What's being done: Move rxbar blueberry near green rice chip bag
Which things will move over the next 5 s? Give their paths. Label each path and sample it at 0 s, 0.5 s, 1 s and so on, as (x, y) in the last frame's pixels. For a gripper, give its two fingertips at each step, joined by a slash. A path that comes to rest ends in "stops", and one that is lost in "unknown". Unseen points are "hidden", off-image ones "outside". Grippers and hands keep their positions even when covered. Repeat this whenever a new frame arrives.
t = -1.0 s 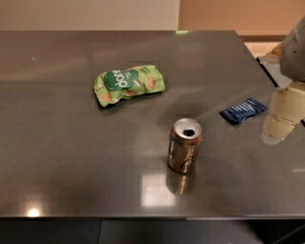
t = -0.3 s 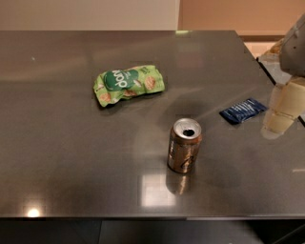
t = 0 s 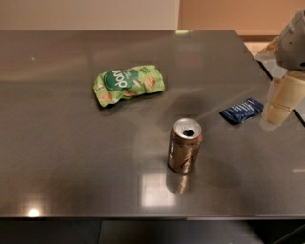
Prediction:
blue snack bar: (243, 111) (243, 111) (243, 111) (243, 111) (243, 111) (243, 111) (243, 111) (243, 111) (243, 111) (242, 109) (239, 101)
robot gripper: (256, 58)/(268, 128) (253, 57)/(267, 120) (249, 58)/(267, 118) (243, 65)/(269, 120) (236, 71)/(272, 122) (233, 76)/(271, 125) (230, 80)/(270, 127) (227, 86)/(265, 128) (227, 96)/(256, 128) (232, 101)/(253, 123) (230, 93)/(247, 112)

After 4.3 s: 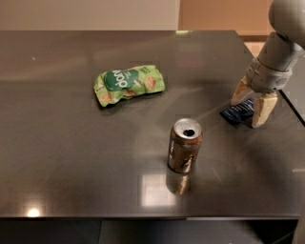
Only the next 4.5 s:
blue snack bar: (243, 111) (240, 104) (237, 96) (229, 88) (209, 81) (192, 79) (183, 79) (177, 81) (174, 86) (174, 92)
robot gripper: (233, 103)/(255, 126) (230, 95)/(249, 116) (228, 87)/(243, 105) (221, 79)/(233, 96) (202, 72)/(213, 88) (187, 69)/(195, 86) (178, 70)/(186, 86) (172, 72)/(179, 88) (169, 67)/(180, 91) (165, 58)/(184, 95)

